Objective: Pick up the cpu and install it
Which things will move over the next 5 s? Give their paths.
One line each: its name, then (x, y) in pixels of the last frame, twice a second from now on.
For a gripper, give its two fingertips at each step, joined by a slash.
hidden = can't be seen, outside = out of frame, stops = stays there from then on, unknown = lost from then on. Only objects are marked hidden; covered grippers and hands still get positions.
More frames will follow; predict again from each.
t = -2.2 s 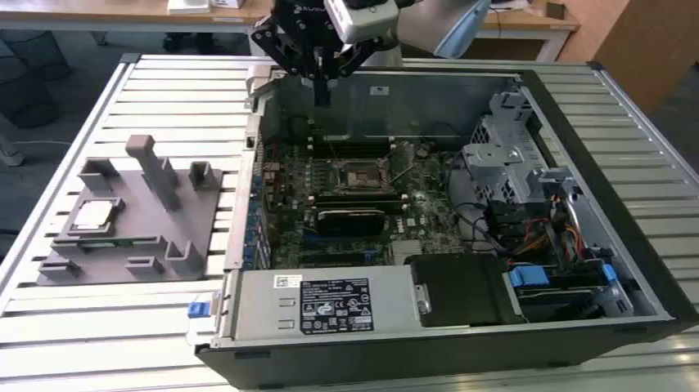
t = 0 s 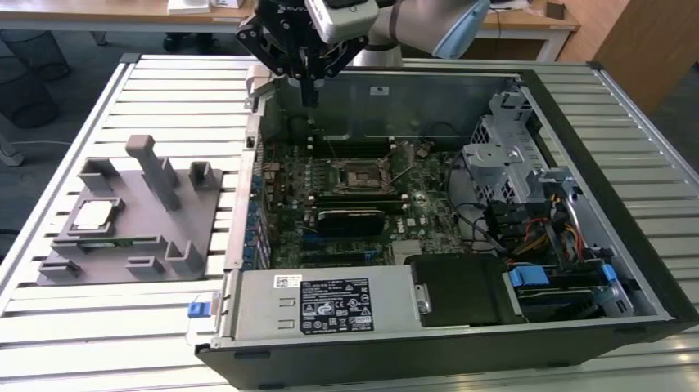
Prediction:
gripper: (310, 111)/(310, 111) (308, 111)/(308, 111) (306, 111)/(306, 111) (304, 111)/(304, 111) (302, 111)/(302, 111) (300, 111)/(300, 111) (297, 111)/(297, 111) (295, 111)/(294, 111) (289, 111)/(289, 111) (283, 111)/(282, 111) (279, 111)/(278, 111)

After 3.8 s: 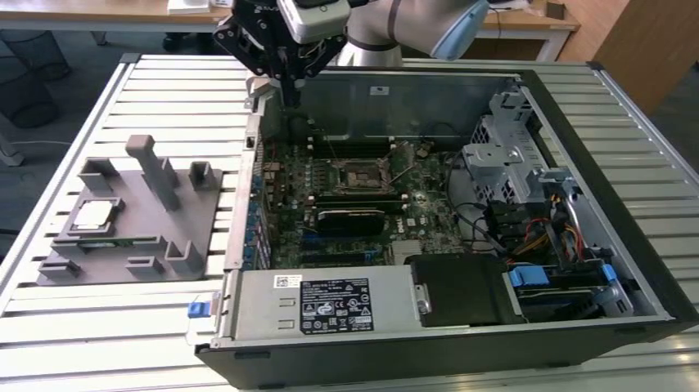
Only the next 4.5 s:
gripper: (292, 111)/(292, 111) (284, 111)/(284, 111) (280, 111)/(280, 111) (276, 111)/(276, 111) (272, 111)/(272, 111) (269, 111)/(268, 111) (265, 112)/(265, 111) (262, 112)/(262, 112) (259, 112)/(258, 112) (256, 112)/(255, 112)

